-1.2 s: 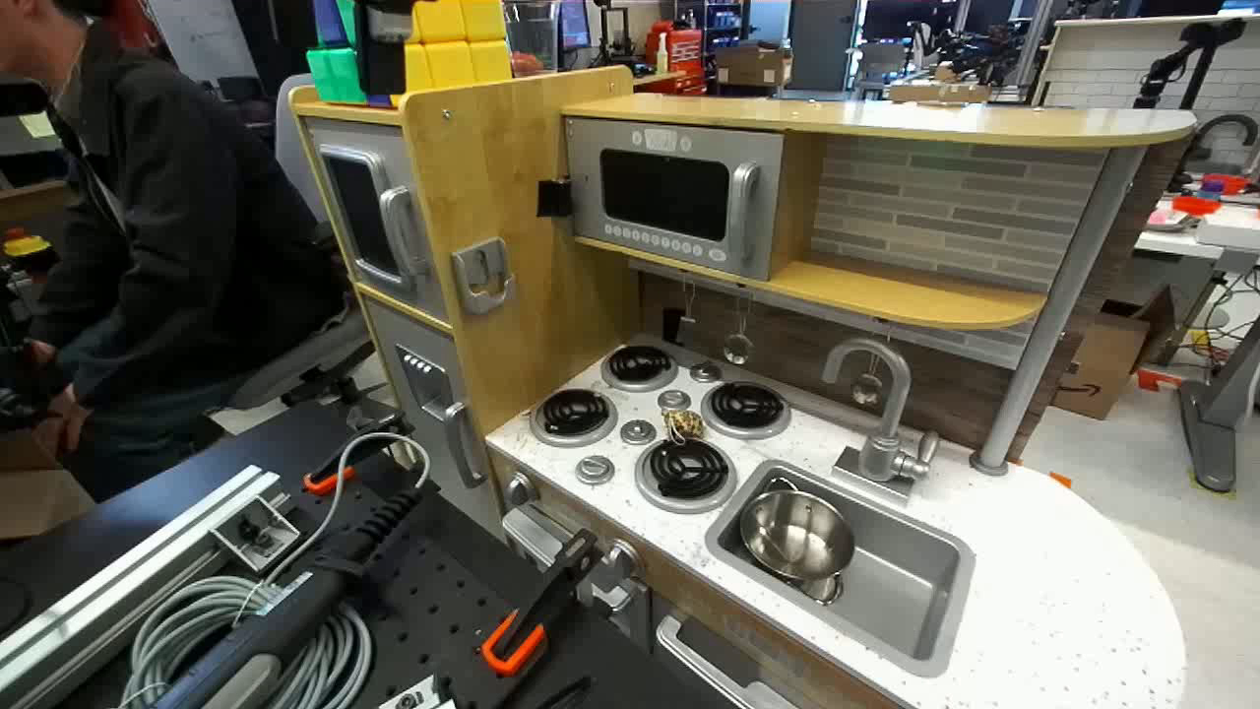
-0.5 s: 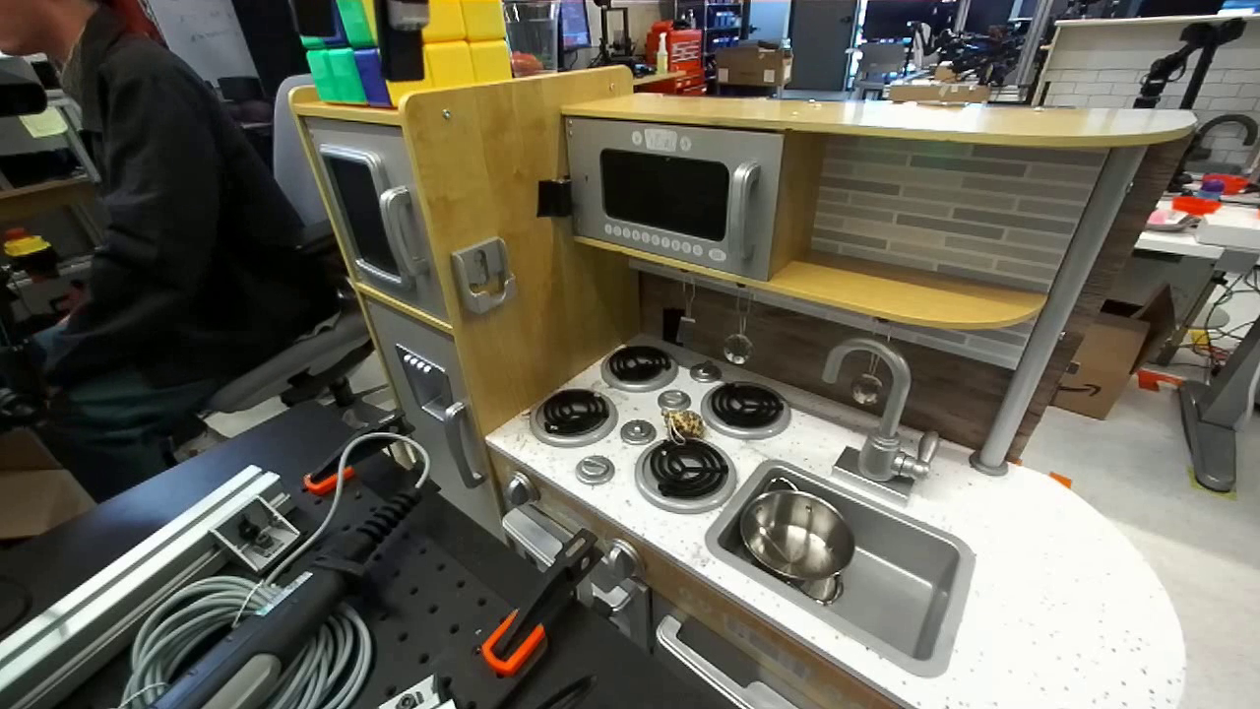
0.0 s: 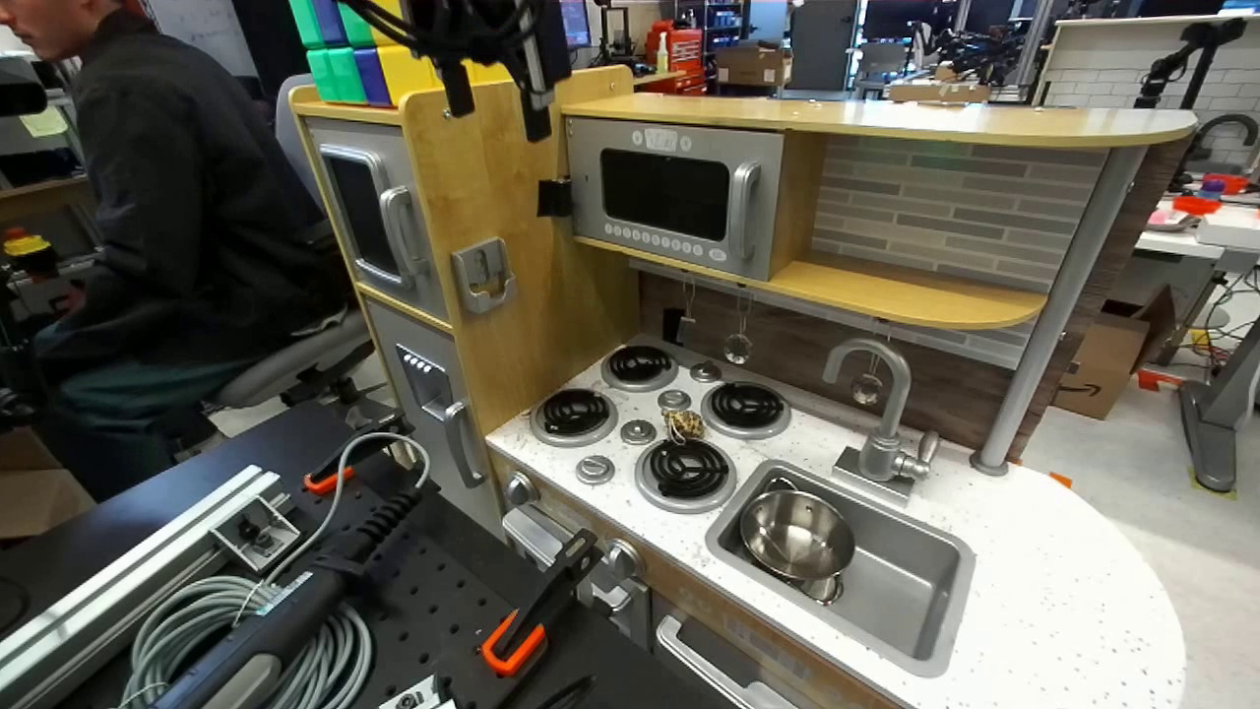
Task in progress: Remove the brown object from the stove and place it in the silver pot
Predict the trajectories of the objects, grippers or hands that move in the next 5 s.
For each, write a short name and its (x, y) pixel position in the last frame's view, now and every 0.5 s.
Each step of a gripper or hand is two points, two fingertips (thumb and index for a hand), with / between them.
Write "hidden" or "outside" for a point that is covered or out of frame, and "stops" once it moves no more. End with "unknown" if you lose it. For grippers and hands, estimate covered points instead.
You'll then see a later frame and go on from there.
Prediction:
brown striped toy: (683, 423) (683, 423) (683, 423) (683, 423) (683, 423) (683, 423) (683, 423) (683, 423) (683, 415) (686, 416) (726, 450)
human hand: outside (144, 335)/(160, 390) (134, 358)/(146, 406) (69, 346)/(64, 382) (91, 356)/(89, 378) (49, 375)/(51, 403) (37, 356)/(43, 390) outside outside outside outside
gripper: (537, 134)/(466, 113) (636, 243)/(576, 222) (677, 283)/(620, 263) (677, 339)/(620, 319) (695, 441)/(642, 420) (715, 460)/(665, 439) (710, 433)/(666, 412) (697, 427)/(655, 406) (701, 404)/(660, 384) (700, 420)/(661, 400) (693, 419)/(675, 410)

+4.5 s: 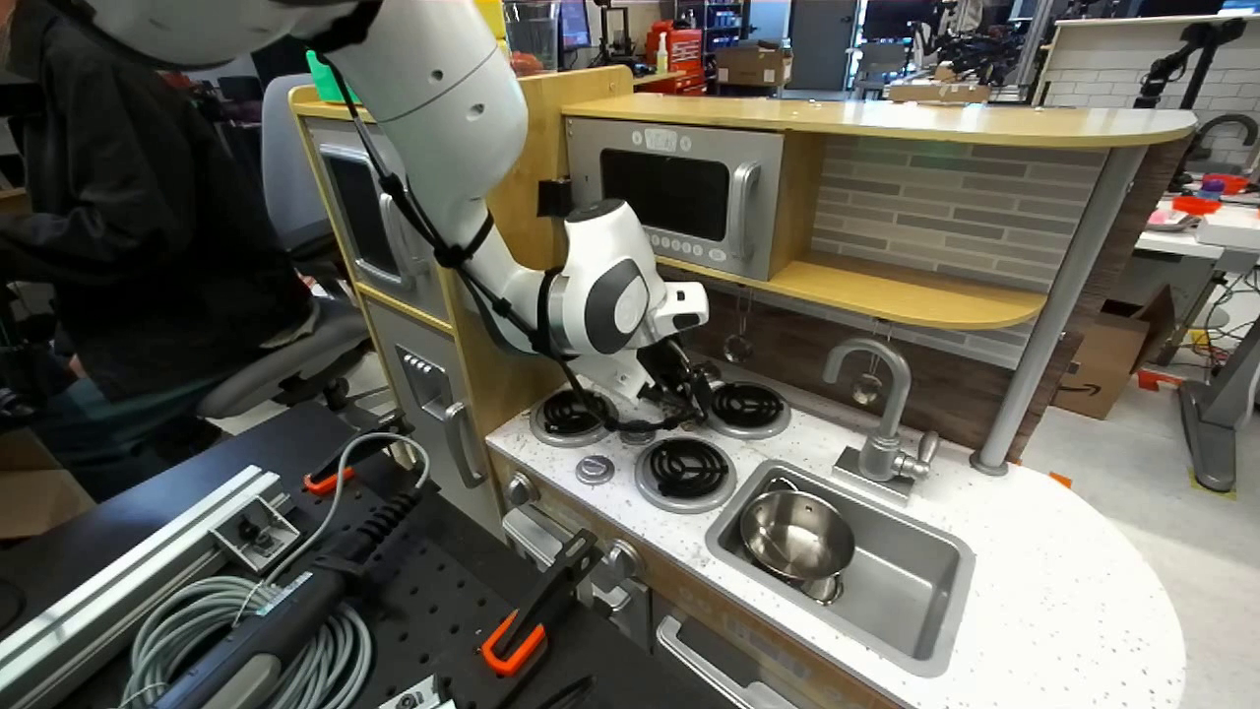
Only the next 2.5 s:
brown striped toy: (683, 414) (724, 448) (764, 482) (793, 511) (793, 534) (790, 551)
gripper: (701, 418)/(661, 399) (691, 419)/(672, 409) (749, 459)/(747, 457) (805, 551)/(799, 547) (814, 541)/(777, 512) (764, 503)/(708, 459)

